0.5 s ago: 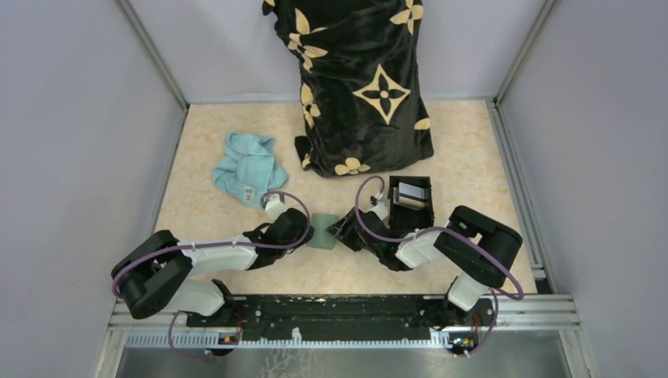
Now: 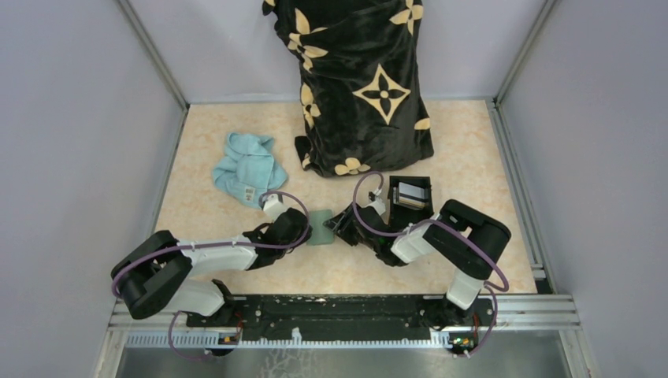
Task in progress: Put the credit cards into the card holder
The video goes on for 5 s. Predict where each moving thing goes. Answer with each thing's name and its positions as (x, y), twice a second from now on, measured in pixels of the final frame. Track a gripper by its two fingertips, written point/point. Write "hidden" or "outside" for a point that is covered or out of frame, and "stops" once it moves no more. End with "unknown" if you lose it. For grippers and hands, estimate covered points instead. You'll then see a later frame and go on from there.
robot's right gripper: (325, 224)/(333, 230) (323, 225)/(330, 230) (321, 226)/(327, 230) (321, 227)/(325, 230) (320, 227)/(323, 230) (319, 227)/(323, 229) (319, 226)/(322, 228) (316, 224)/(320, 227) (316, 223)/(321, 227) (314, 221)/(317, 224) (312, 221)/(315, 224)

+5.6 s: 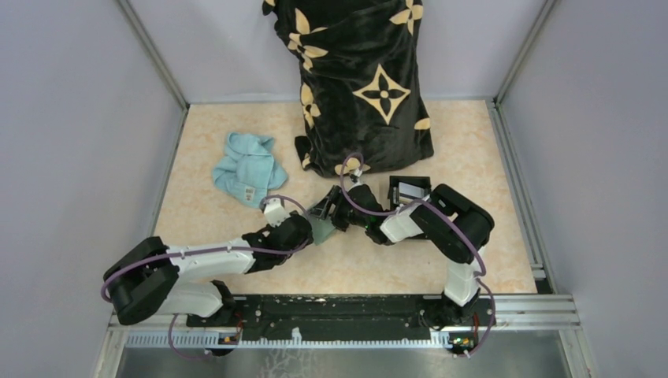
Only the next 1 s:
robot's left gripper: (298, 237)/(310, 231) (288, 234)/(302, 227) (274, 225)/(293, 218)
robot's right gripper: (310, 212)/(323, 219) (335, 215)/(354, 219) (361, 208)/(391, 209)

